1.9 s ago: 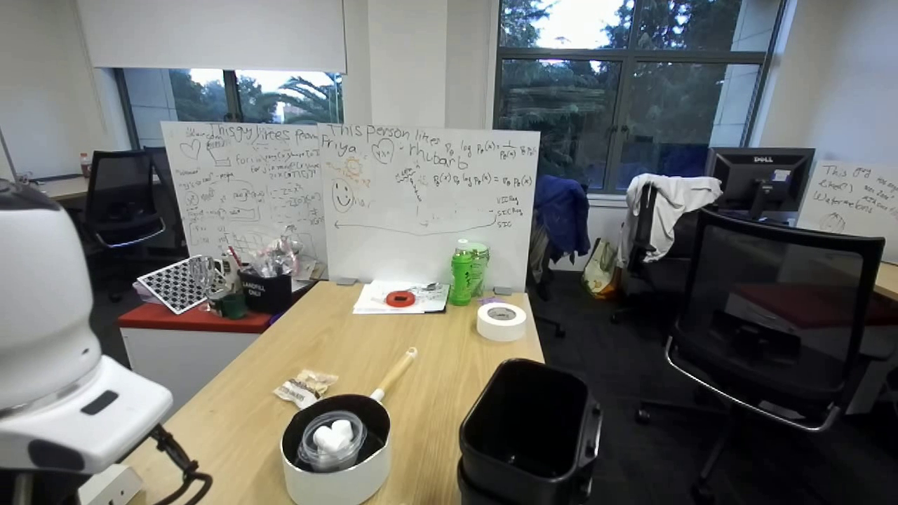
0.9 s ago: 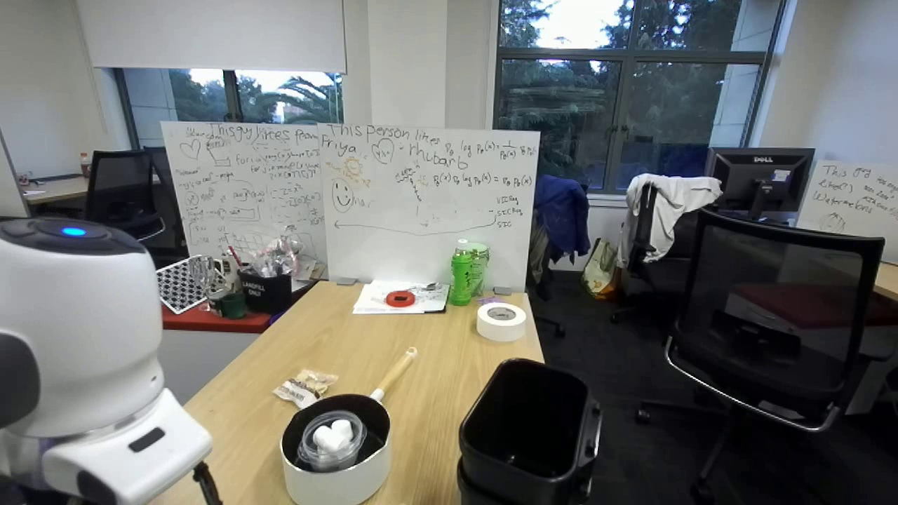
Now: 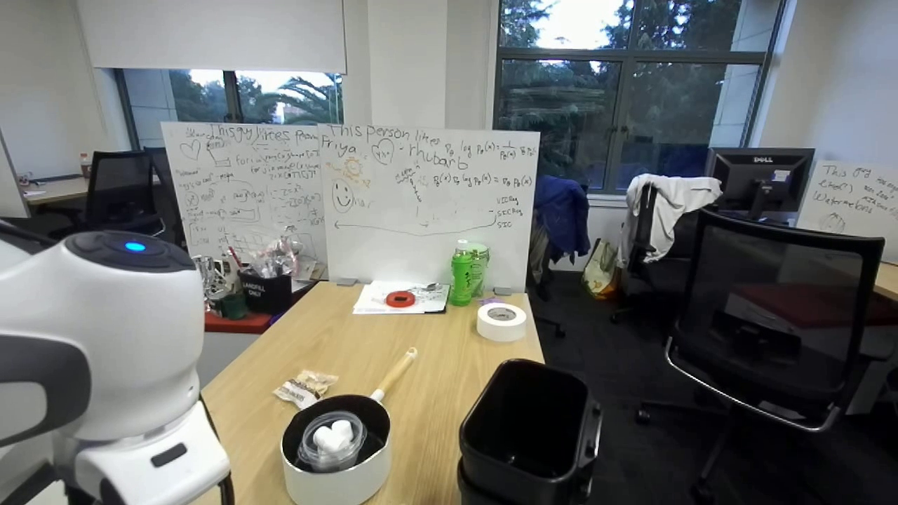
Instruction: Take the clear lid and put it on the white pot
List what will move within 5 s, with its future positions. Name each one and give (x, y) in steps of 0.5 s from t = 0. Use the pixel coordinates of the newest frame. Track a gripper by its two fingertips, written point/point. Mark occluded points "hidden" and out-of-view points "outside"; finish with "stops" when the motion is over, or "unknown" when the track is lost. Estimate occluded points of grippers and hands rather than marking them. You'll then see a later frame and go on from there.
clear glass lid with wooden knob: hidden hidden hidden hidden hidden hidden hidden (240, 457) (241, 443) (241, 433) (261, 410)
gripper: outside outside outside outside outside outside outside (231, 474)/(251, 445) (239, 429)/(253, 406) (240, 429)/(254, 406) (256, 411)/(271, 389)

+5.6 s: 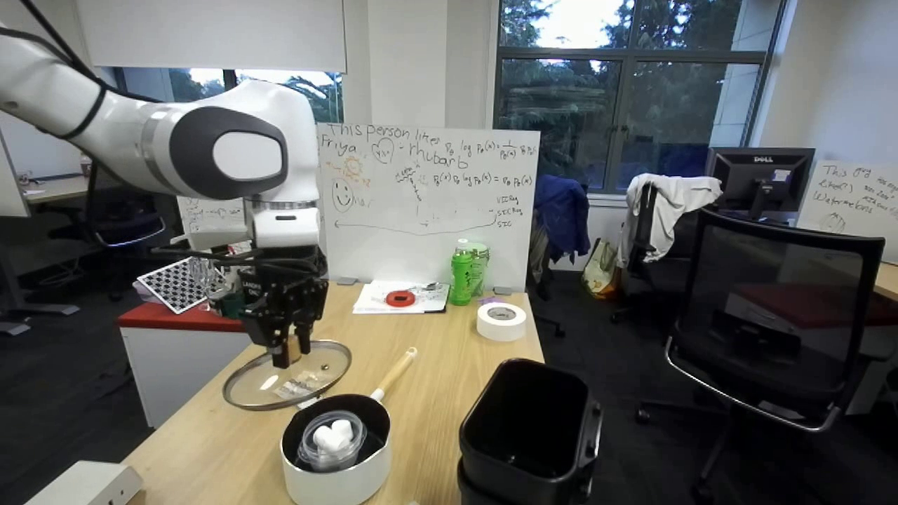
clear glass lid with wooden knob: (288, 373) (318, 376) (347, 379) (364, 391) (352, 411) (344, 419) (342, 419) (340, 421) (340, 422) (338, 424) (333, 429)
gripper: (284, 367)/(302, 354) (316, 369)/(334, 360) (345, 373)/(364, 364) (358, 388)/(377, 379) (349, 408)/(369, 399) (334, 416)/(355, 407) (332, 419)/(356, 408) (313, 420)/(362, 399) (310, 421)/(360, 399) (302, 423)/(353, 401) (307, 423)/(342, 407)

